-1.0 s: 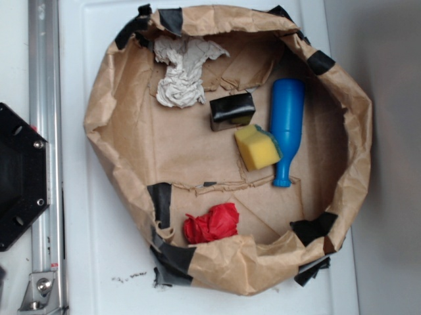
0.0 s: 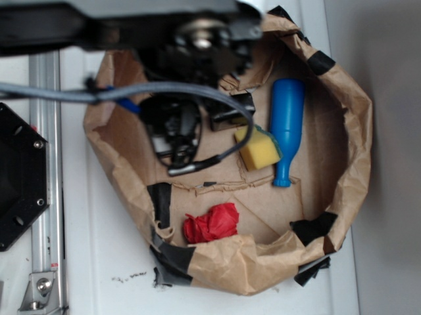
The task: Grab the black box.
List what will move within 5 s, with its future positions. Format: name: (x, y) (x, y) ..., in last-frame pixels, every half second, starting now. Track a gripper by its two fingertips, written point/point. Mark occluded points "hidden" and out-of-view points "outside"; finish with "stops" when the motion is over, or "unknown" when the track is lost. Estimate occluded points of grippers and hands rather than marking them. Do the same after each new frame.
black box: (232, 111) hidden hidden hidden (210, 118) (210, 118) (210, 118) hidden hidden (232, 116) (236, 116)
yellow sponge: (258, 148) (260, 149) (289, 150) (286, 148) (282, 146) stops
blue plastic bottle: (287, 126) (287, 126) (312, 126) (308, 125) (304, 124) stops
black robot gripper: (166, 143)/(164, 69) (212, 147)/(211, 83) (253, 152)/(250, 91) (241, 142)/(240, 80) (230, 132)/(231, 70) (201, 139)/(209, 75) (203, 153)/(219, 95) (225, 158)/(241, 100) (234, 150)/(246, 92) (236, 147)/(248, 89) (222, 156)/(236, 93)

